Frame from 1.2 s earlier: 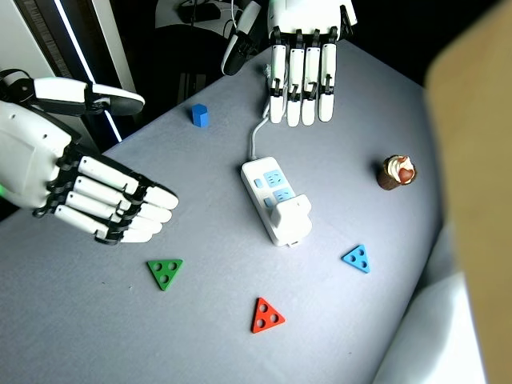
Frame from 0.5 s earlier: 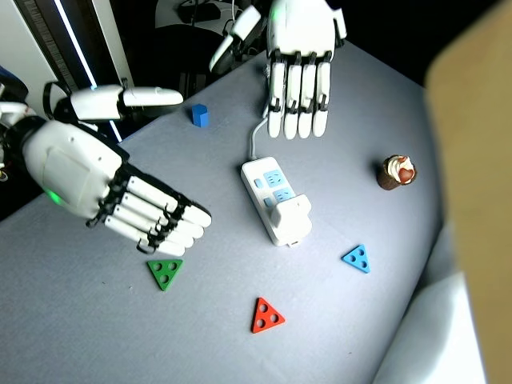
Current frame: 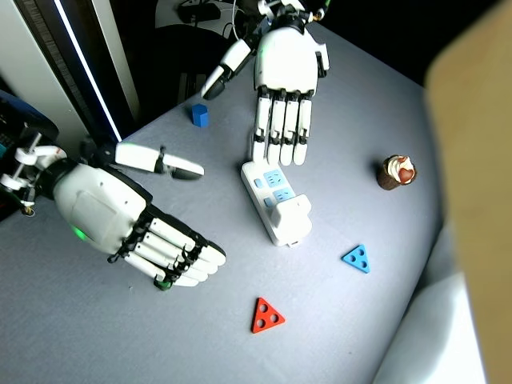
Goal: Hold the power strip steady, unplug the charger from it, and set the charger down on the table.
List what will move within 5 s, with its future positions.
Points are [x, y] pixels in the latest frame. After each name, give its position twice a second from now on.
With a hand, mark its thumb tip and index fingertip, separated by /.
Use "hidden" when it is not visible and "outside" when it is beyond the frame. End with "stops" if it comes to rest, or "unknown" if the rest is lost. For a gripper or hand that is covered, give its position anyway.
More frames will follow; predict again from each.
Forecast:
white charger: [291, 212] [291, 212] [291, 212] [291, 212] [291, 212] [291, 212] [291, 211] [292, 206] [293, 202] [275, 209] [247, 221]
left robot hand: [201, 172]/[223, 257] [214, 191]/[249, 263] [240, 188]/[276, 255] [263, 190]/[300, 249] [275, 189]/[315, 241] [282, 191]/[324, 236] [286, 189]/[320, 223] [289, 187]/[315, 218] [292, 186]/[309, 214] [272, 194]/[291, 218] [241, 203]/[259, 215]
right robot hand: [206, 97]/[258, 162] [204, 113]/[255, 176] [202, 126]/[249, 186] [204, 132]/[252, 188] [203, 134]/[252, 187] [202, 134]/[252, 187] [202, 134]/[252, 187] [201, 134]/[250, 187] stops

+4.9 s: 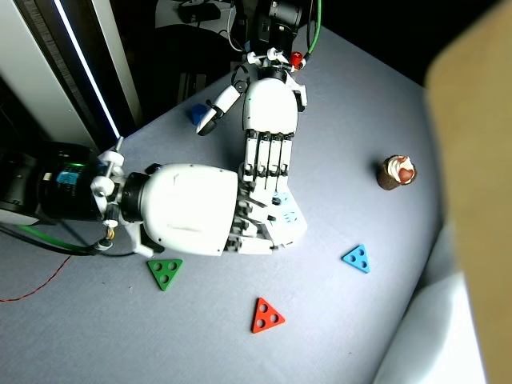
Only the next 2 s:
white charger: [250, 218] [238, 231] [239, 229] [239, 238] [239, 238]
left robot hand: [244, 200]/[263, 214] [230, 207]/[248, 213] [215, 187]/[257, 196] [177, 137]/[243, 173] [152, 108]/[210, 165]
right robot hand: [200, 134]/[247, 186] [199, 132]/[247, 188] [200, 131]/[248, 186] [201, 129]/[250, 186] [207, 114]/[262, 176]

